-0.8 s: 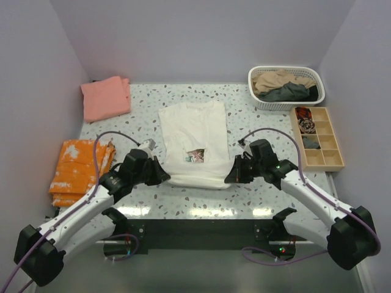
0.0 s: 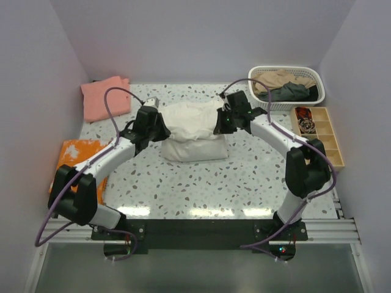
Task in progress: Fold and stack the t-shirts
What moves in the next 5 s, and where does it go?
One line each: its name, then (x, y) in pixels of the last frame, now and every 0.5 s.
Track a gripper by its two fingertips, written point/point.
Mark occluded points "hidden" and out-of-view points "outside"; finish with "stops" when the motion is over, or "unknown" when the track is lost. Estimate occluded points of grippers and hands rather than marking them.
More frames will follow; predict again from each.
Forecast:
white t-shirt: (194, 132) (194, 122) stops
robot's left gripper: (169, 133)/(169, 133) (173, 100)/(173, 100) (151, 102)/(166, 95) (179, 92)/(189, 88) (172, 104)/(183, 100) (160, 92)/(174, 90) (166, 121)/(180, 119) (167, 104)/(180, 104) (176, 137)/(185, 133) (165, 110)/(179, 108) (162, 117)/(177, 114)
robot's right gripper: (216, 132)/(216, 132) (212, 100)/(213, 100) (214, 99)/(227, 101) (197, 89)/(209, 90) (203, 98)/(215, 100) (217, 93)/(231, 94) (221, 112)/(235, 113) (221, 115)/(235, 116) (220, 117)/(234, 118) (219, 112)/(233, 115) (217, 113)/(230, 116)

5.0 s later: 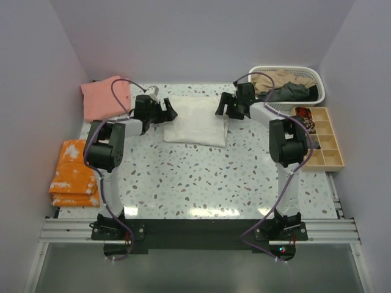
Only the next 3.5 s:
white t-shirt: (195, 121) (195, 121) (193, 121) (194, 121) (199, 121) (180, 111) (132, 96) (114, 98)
robot's left gripper: (162, 117)/(177, 114) (165, 117)/(180, 115) (167, 120)/(181, 118) (161, 123)/(176, 120) (181, 119)/(183, 118) (180, 96)/(180, 96) (105, 81)/(105, 81) (90, 97)/(107, 92)
robot's right gripper: (217, 113)/(230, 116) (207, 112)/(216, 116) (213, 110)/(221, 115) (224, 103)/(236, 106) (224, 109)/(236, 112) (224, 116)/(236, 119) (223, 116)/(234, 119) (218, 122)/(230, 125)

